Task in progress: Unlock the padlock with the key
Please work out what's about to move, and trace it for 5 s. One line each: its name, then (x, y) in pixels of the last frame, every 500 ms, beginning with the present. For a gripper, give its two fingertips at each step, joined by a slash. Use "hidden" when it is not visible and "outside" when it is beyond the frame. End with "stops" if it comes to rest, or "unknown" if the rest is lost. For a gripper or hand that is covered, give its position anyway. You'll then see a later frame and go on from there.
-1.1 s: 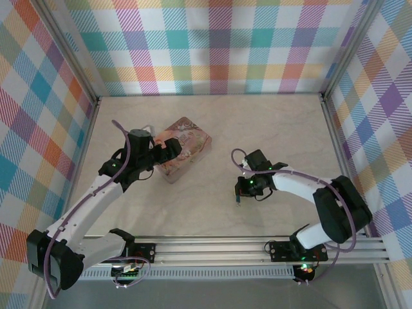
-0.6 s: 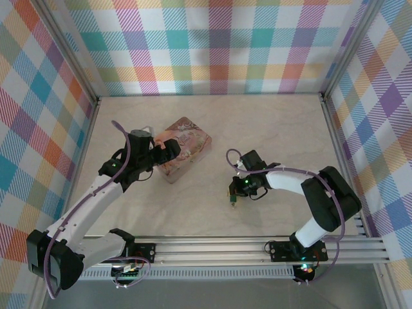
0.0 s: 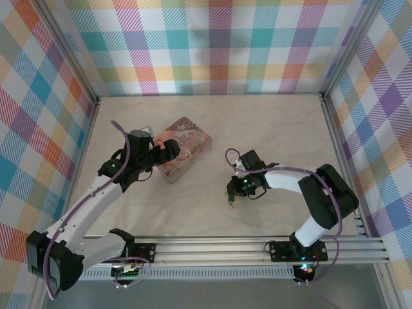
pink illustrated tin box: (178, 149) (178, 149) (178, 149) (178, 149) (178, 149) (178, 149) (178, 149) (178, 149) (179, 147) (183, 144) (185, 142)
robot's left gripper: (155, 155)/(175, 147) (154, 156)/(174, 148) (145, 155)/(166, 147) (136, 157)/(158, 147) (136, 158)/(157, 147) (134, 161)/(156, 151) (120, 167)/(145, 162) (116, 172)/(140, 168) (124, 166)/(146, 162) (128, 157)/(151, 155) (129, 155)/(151, 152)
robot's right gripper: (228, 193)/(229, 193) (227, 191)/(232, 191) (231, 181)/(242, 181) (253, 158)/(270, 158) (266, 159)/(289, 159) (273, 158)/(295, 160) (274, 149)/(296, 150) stops

